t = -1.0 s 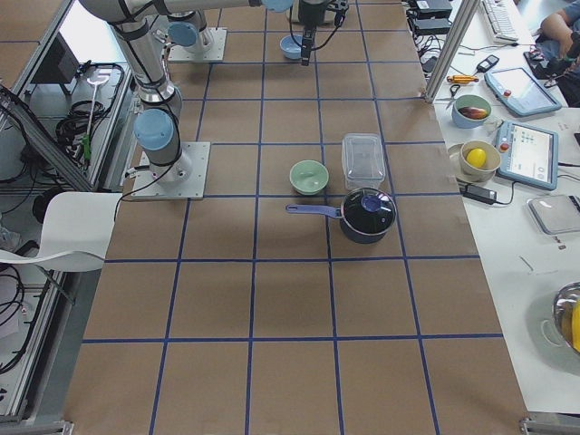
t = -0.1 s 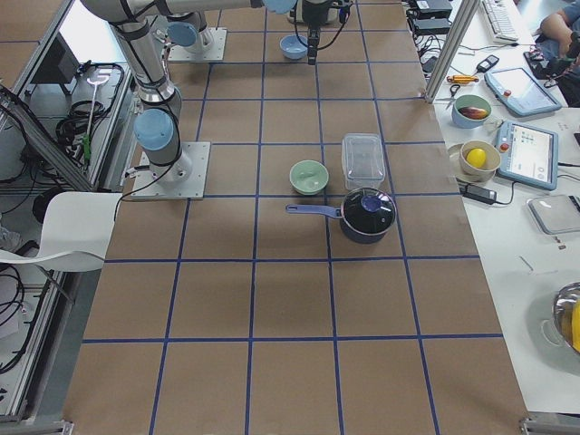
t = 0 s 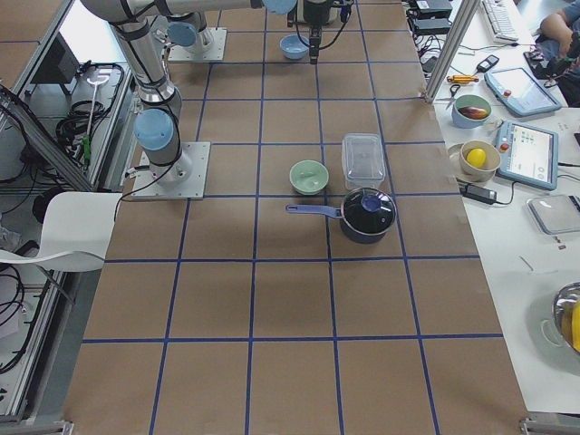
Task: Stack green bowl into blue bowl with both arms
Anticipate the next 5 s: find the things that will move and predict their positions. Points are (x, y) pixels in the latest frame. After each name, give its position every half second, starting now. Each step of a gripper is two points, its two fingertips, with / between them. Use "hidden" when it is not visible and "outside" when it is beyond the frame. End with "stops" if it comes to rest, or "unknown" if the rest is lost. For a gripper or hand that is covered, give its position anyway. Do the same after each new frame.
blue bowl: (294, 47) (294, 47) (294, 47) (297, 57) (302, 70) (304, 83) (304, 95) (304, 98) (304, 98) (304, 98) hidden
green bowl: (309, 177) (309, 177) (309, 177) (309, 177) (309, 177) (309, 177) (309, 177) (309, 177) (308, 176) (305, 175) (308, 155)
left gripper: outside outside (288, 58)/(289, 53) (294, 66)/(295, 62) (302, 76)/(303, 73) (308, 76)/(309, 73) (313, 62)/(314, 59) outside outside outside outside
right gripper: (314, 64)/(314, 60) (315, 66)/(315, 61) (317, 68)/(317, 63) (318, 70)/(318, 65) (319, 72)/(319, 67) (318, 96)/(318, 90) (315, 147)/(316, 141) (313, 182)/(313, 175) (311, 193)/(311, 186) (309, 192)/(309, 187) (311, 173)/(311, 169)

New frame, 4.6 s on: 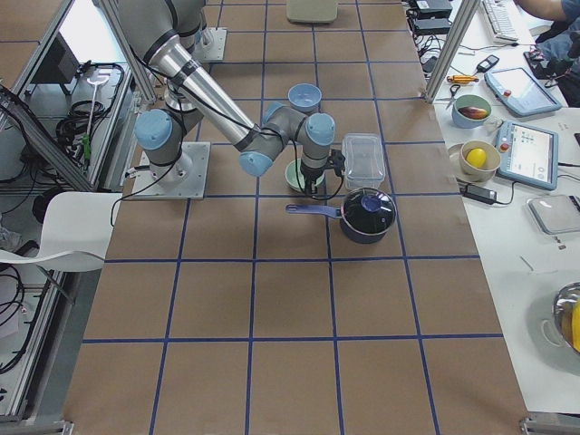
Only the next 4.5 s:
green bowl: (304, 175) (309, 152) (312, 126) (312, 93) (308, 91) (306, 93) stops
right gripper: (309, 192)/(309, 188) (312, 170)/(312, 165) (312, 143)/(313, 139) (309, 106)/(309, 102) (305, 102)/(306, 98) (306, 101)/(307, 97) (313, 98)/(313, 93) (313, 90)/(313, 85) (306, 75)/(307, 70) (299, 63)/(301, 58)

